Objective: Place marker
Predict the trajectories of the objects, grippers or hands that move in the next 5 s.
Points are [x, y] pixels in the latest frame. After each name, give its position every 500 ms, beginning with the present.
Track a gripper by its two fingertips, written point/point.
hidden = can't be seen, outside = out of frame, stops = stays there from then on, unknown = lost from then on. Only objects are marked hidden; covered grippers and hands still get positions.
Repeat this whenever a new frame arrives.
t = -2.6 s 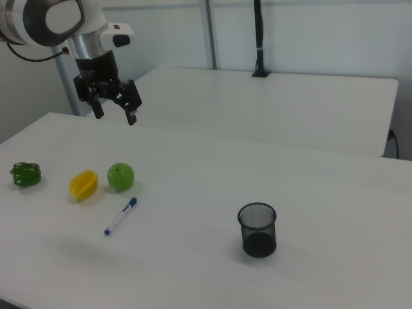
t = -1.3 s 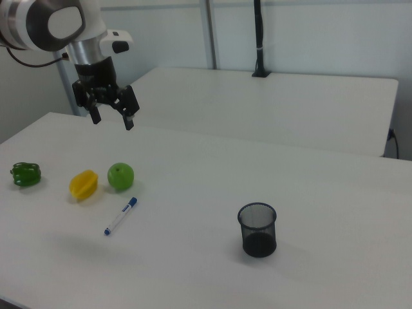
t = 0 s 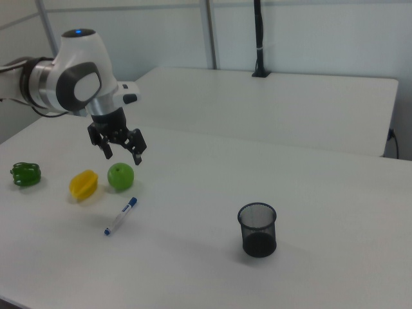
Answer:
blue and white marker: [121, 216] [121, 216] [121, 216] [121, 216] [122, 216] [119, 205] [111, 174] [112, 153] [131, 147] [154, 144] [194, 155]
gripper: [139, 163]/[112, 158] [143, 187]/[117, 182] [143, 204]/[120, 201] [137, 210]/[118, 208] [130, 211]/[125, 211] [131, 207]/[127, 206] [127, 171]/[123, 170] [116, 143]/[111, 142] [127, 136]/[122, 135] [171, 130]/[165, 129] [226, 137]/[220, 136]

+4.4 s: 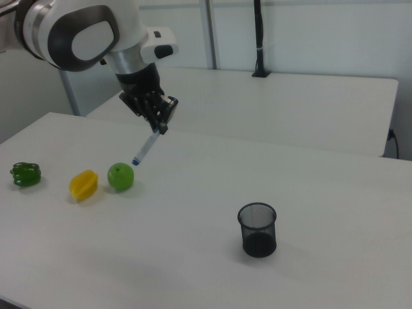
blue and white marker: [149, 143] [189, 154] [228, 165] [267, 176] [266, 191] [264, 198] [262, 199] [261, 207] [260, 215] [259, 222] [259, 222]
gripper: [165, 131]/[159, 129] [219, 136]/[214, 134] [261, 144]/[255, 143] [278, 165]/[273, 163] [279, 183]/[274, 182] [273, 186]/[268, 185] [274, 186]/[266, 184] [280, 187]/[252, 180] [270, 183]/[241, 174] [233, 160]/[203, 148] [164, 125]/[139, 110]

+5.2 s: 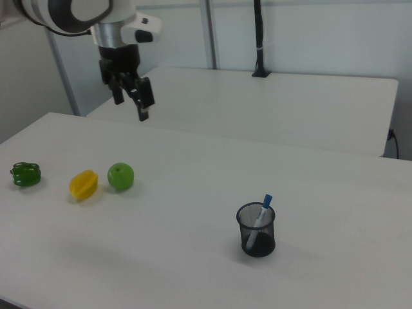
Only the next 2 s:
gripper: [146, 119]/[123, 105] [120, 117]/[97, 105] [128, 119]/[100, 111] [134, 119]/[104, 112] [134, 119]/[104, 112]

